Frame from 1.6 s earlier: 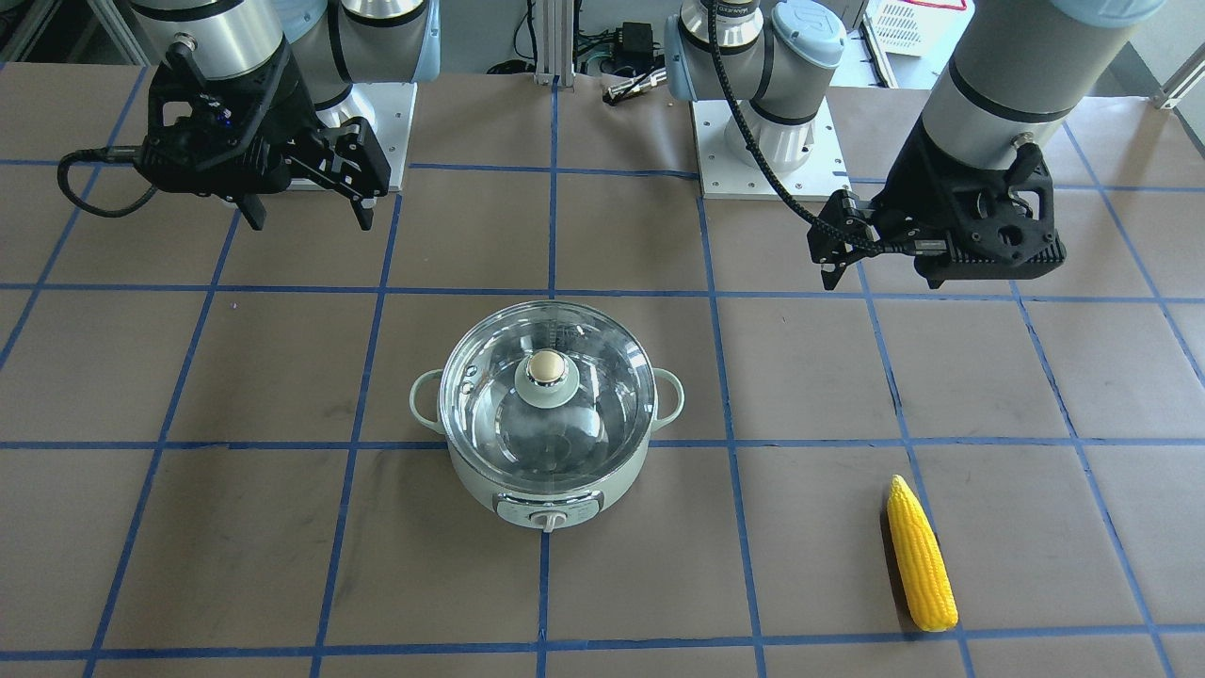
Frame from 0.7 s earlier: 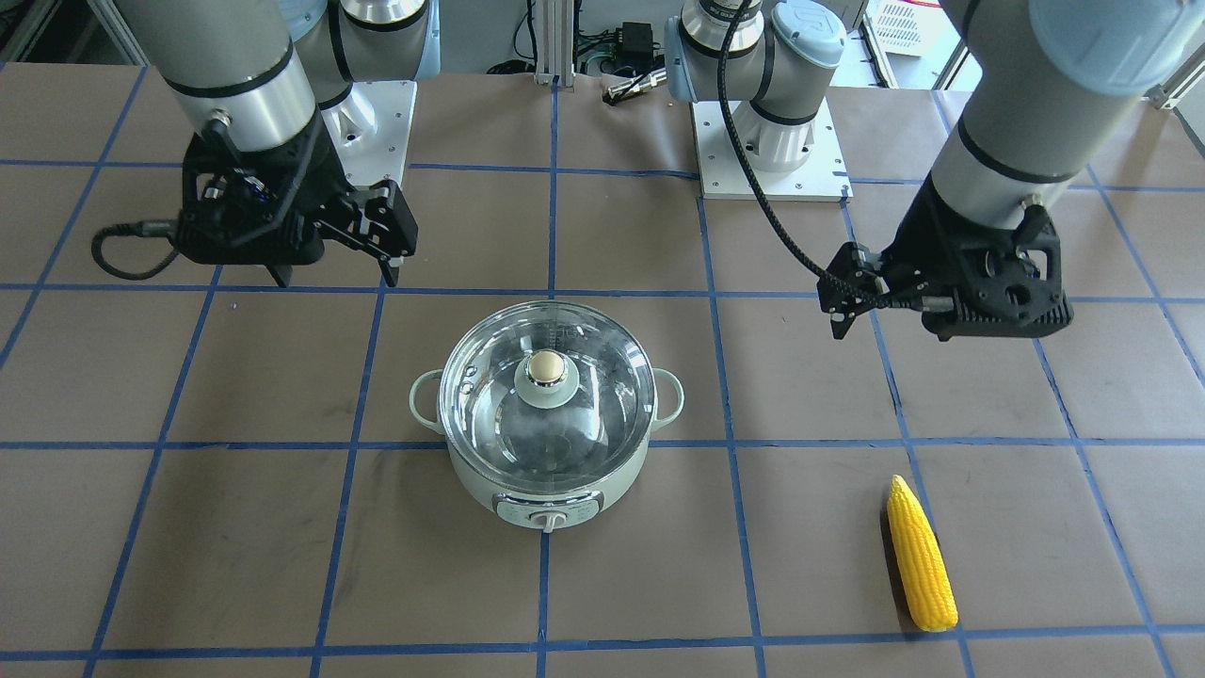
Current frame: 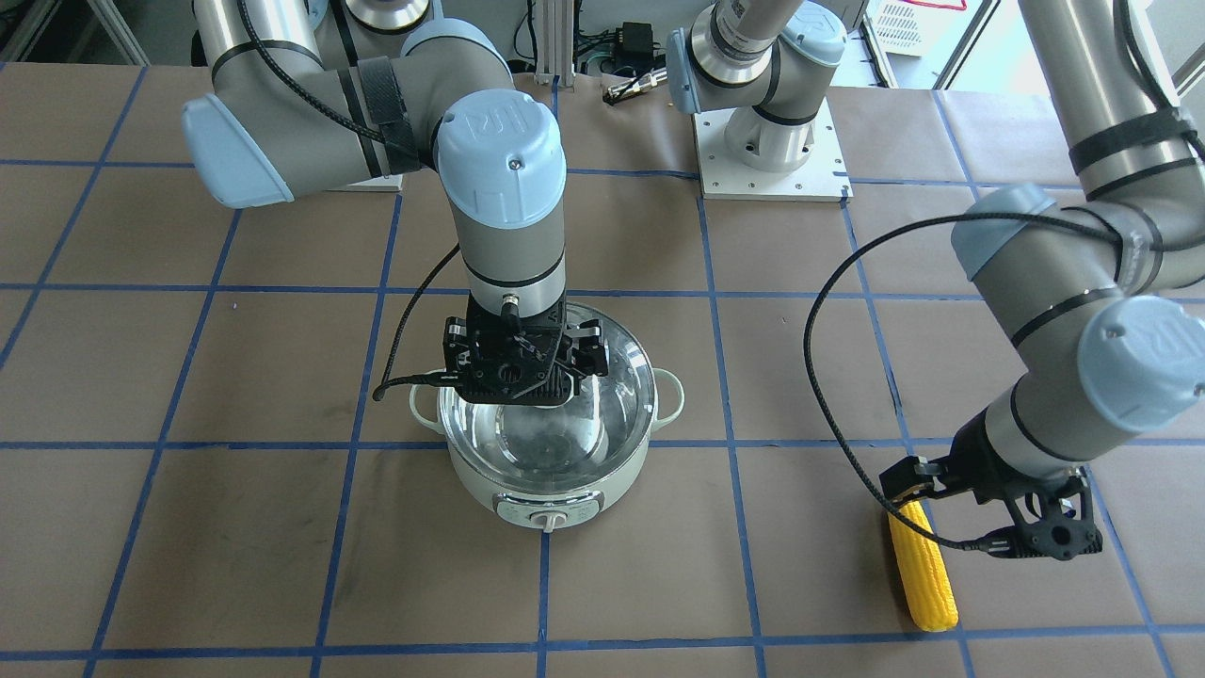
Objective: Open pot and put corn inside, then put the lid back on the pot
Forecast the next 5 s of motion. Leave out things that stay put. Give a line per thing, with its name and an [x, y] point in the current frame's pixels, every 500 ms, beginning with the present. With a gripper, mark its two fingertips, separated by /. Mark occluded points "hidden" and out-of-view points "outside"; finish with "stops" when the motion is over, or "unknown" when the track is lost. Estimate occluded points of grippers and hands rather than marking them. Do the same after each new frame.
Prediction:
glass pot lid with knob: [546, 390] [546, 390] [542, 389] [529, 384] [505, 375] [363, 318] [277, 273] [282, 249] [282, 247] [282, 248] [304, 270]
yellow corn cob: [921, 554] [921, 554] [925, 551] [939, 544] [943, 533] [836, 487] [719, 441] [586, 392] [561, 398] [546, 409] [539, 414]
robot's left gripper: [972, 494]/[894, 499] [954, 538]/[882, 544] [940, 561]/[872, 568] [934, 563]/[895, 567] [962, 546]/[927, 551] [892, 505]/[863, 508] [696, 447]/[667, 449] [592, 396]/[565, 396] [573, 394]/[546, 393] [585, 398]/[526, 395] [628, 383]/[546, 377]
robot's right gripper: [573, 385]/[490, 382] [582, 387]/[503, 383] [575, 385]/[517, 381] [567, 383]/[525, 380] [530, 356]/[483, 353] [356, 305]/[305, 301] [290, 249]/[238, 248] [298, 229]/[248, 228] stops

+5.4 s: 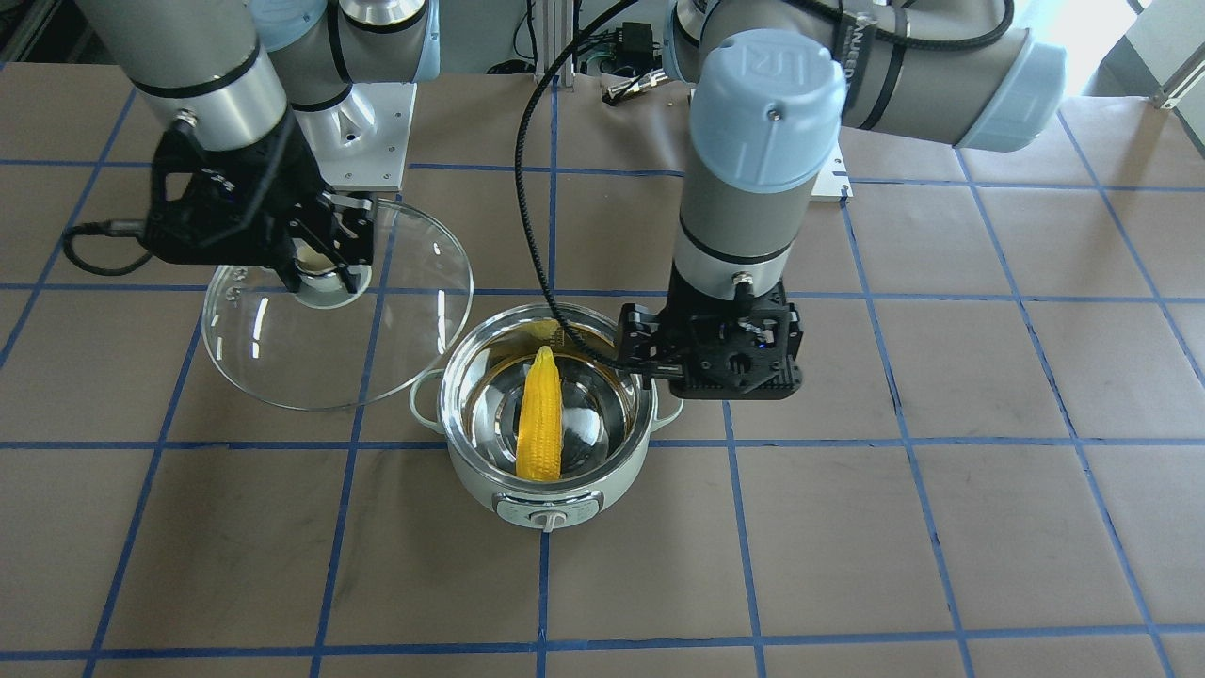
glass pot lid with knob: [337, 303] [413, 336] [490, 369] [543, 391] stops
robot's left gripper: [737, 382]/[645, 382] [843, 338]/[745, 346] [856, 316]/[758, 326] [844, 318]/[749, 325] [858, 320]/[764, 329] [859, 317]/[765, 326] [849, 314]/[757, 321] [840, 315]/[748, 316] stops
robot's right gripper: [351, 283]/[300, 282] [539, 356]/[491, 354] [565, 380]/[520, 379] stops

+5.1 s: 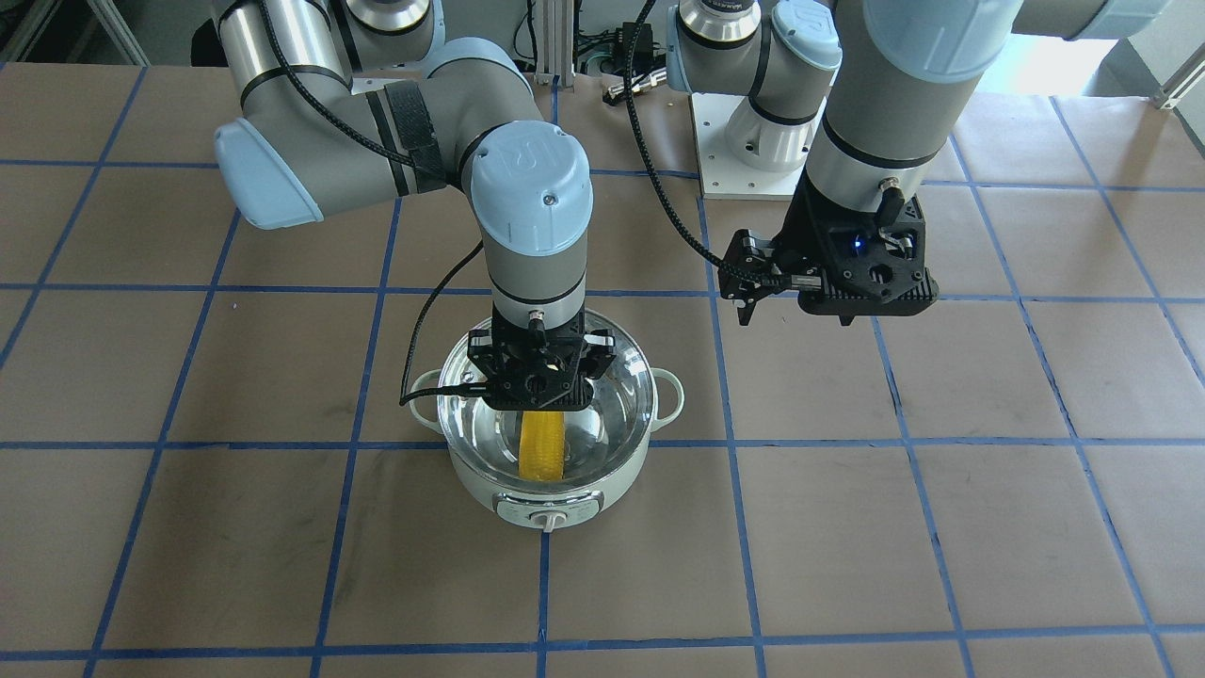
robot's right gripper: [567, 385]/[525, 384] [579, 383]/[513, 382] [575, 383]/[516, 382] [565, 380]/[524, 378] [571, 377]/[530, 375] [561, 380]/[509, 382] [522, 337]/[430, 339] [381, 268]/[277, 267] [362, 264]/[258, 265] [364, 259]/[262, 261] [366, 255]/[263, 258]

